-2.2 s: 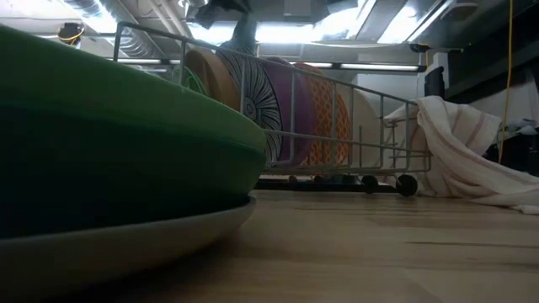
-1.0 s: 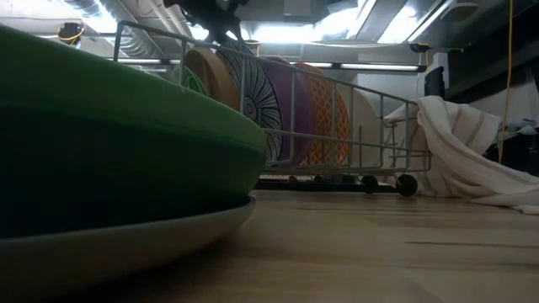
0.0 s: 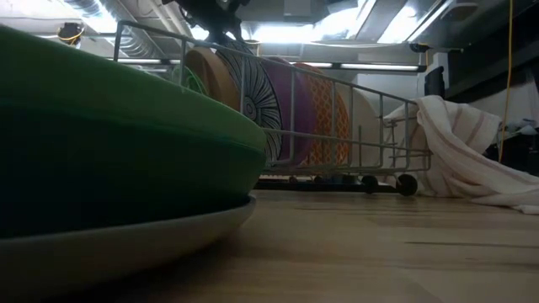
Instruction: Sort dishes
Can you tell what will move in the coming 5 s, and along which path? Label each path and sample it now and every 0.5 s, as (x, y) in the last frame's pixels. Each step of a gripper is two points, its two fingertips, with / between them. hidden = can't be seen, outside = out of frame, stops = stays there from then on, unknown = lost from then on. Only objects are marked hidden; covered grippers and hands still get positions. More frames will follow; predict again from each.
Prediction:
left gripper: (227, 49)/(243, 46) (196, 44)/(239, 42) (188, 40)/(239, 40) (188, 40)/(236, 42) (192, 41)/(238, 42) (200, 46)/(237, 44) (209, 53)/(233, 49) (196, 58)/(223, 57) (177, 63)/(218, 60) (168, 65)/(215, 61) (162, 63)/(211, 63)
right gripper: outside outside (283, 21)/(324, 41) (268, 44)/(305, 61) (267, 50)/(305, 66) (272, 52)/(304, 66) (275, 56)/(296, 69) (274, 57)/(293, 69) (273, 57)/(293, 69) stops

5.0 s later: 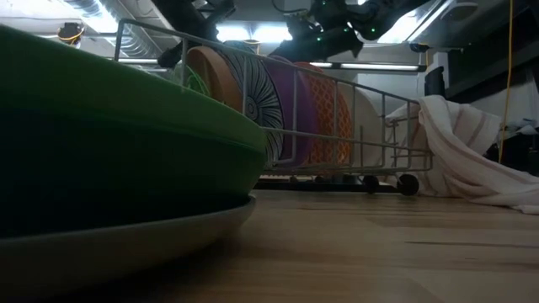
left gripper: (162, 63)/(211, 63) (160, 65)/(209, 63) (162, 51)/(213, 42) (165, 38)/(217, 20) (162, 28)/(218, 6) (140, 31)/(203, 18) (109, 29)/(183, 33) (129, 46)/(191, 47) (141, 53)/(196, 52) (154, 51)/(207, 46) (159, 50)/(213, 41)
right gripper: (269, 57)/(291, 69) (259, 53)/(285, 67) (259, 53)/(285, 67) (259, 53)/(285, 67) (260, 50)/(286, 66) (263, 35)/(294, 62) (270, 28)/(303, 57) stops

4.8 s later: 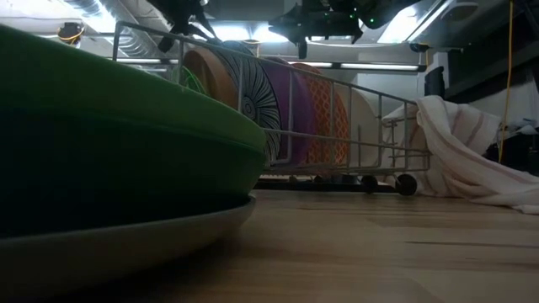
left gripper: (163, 49)/(216, 39) (154, 52)/(207, 45) (146, 55)/(198, 51) (137, 55)/(189, 53) (122, 42)/(183, 38) (119, 25)/(181, 18) outside outside outside outside outside

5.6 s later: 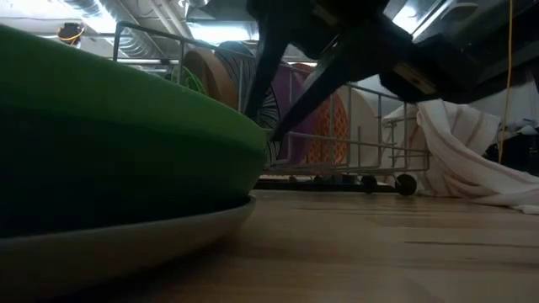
light green bowl: (105, 118) (104, 123) (103, 128) (92, 94) (83, 80) (76, 133) (76, 133) (76, 133) (76, 133) (76, 133) (78, 128)
dark green bowl: (114, 173) (112, 175) (109, 177) (95, 137) (83, 120) (80, 177) stops
light grey plate: (105, 236) (105, 236) (105, 236) (102, 234) (97, 233) (93, 231) stops
right gripper: (247, 122)/(274, 141) (250, 136)/(267, 151) (253, 150)/(261, 161) (216, 100)/(226, 113) (184, 55)/(194, 68) (168, 31)/(183, 46) (156, 36)/(194, 71) (132, 71)/(206, 125) (124, 71)/(203, 127) (116, 70)/(199, 129) (106, 60)/(194, 124)

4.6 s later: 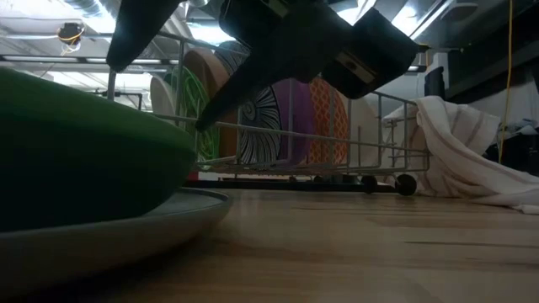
light green bowl: (76, 133) (78, 127) (81, 121) (82, 117) (80, 114) (78, 117) (83, 110) (111, 99) (126, 97) (139, 84) (139, 82)
dark green bowl: (80, 177) (83, 175) (85, 174) (86, 172) (83, 172) (81, 174) (87, 170) (115, 168) (135, 165) (141, 162) (137, 167)
light grey plate: (93, 231) (93, 232) (94, 232) (94, 232) (94, 232) (94, 232) (94, 232) (110, 238) (124, 245) (129, 247) (129, 247)
right gripper: (115, 70)/(199, 130) (104, 58)/(192, 123) (93, 46)/(186, 116) (86, 39)/(182, 111) (86, 39)/(182, 110) (86, 39)/(182, 111) (81, 32)/(183, 99) (110, 20)/(208, 76) (116, 20)/(212, 74) (118, 4)/(198, 51) outside

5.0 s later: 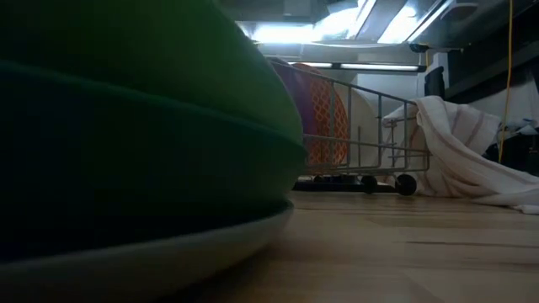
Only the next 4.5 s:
light green bowl: (139, 82) (155, 82) (173, 72) (181, 63) (202, 55) (181, 49) (198, 44) (217, 42) (222, 25) (206, 8)
dark green bowl: (137, 167) (151, 172) (158, 173) (160, 173) (173, 173) (165, 176) (166, 175) (168, 173) (175, 171) (177, 168)
light grey plate: (129, 247) (145, 242) (154, 243) (156, 243) (173, 252) stops

